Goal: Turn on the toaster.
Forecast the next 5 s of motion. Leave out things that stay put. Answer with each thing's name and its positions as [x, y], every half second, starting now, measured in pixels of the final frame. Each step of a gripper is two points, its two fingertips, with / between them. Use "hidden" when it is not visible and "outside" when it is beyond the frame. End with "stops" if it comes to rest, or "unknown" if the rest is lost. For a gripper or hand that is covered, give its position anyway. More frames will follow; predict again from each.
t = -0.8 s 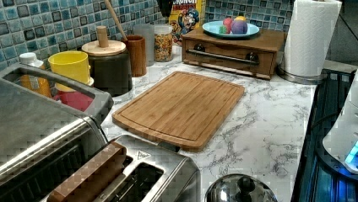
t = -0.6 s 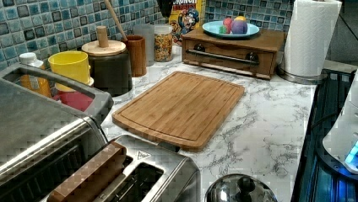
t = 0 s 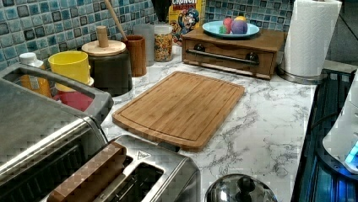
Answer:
brown toy bread slice: [89, 176] [89, 176] [89, 176] [89, 176] [89, 176] [89, 176] [89, 176] [89, 176] [89, 176] [92, 182] [94, 187]
black robot gripper: [161, 19]/[164, 18] [143, 34]/[146, 33] [143, 54]/[146, 53] [144, 75]/[147, 73] [158, 92]/[161, 91] [176, 109]/[179, 107] [177, 123]/[180, 120] [174, 135]/[177, 133] [171, 148]/[173, 145] [169, 163]/[172, 159] [168, 173]/[170, 169]

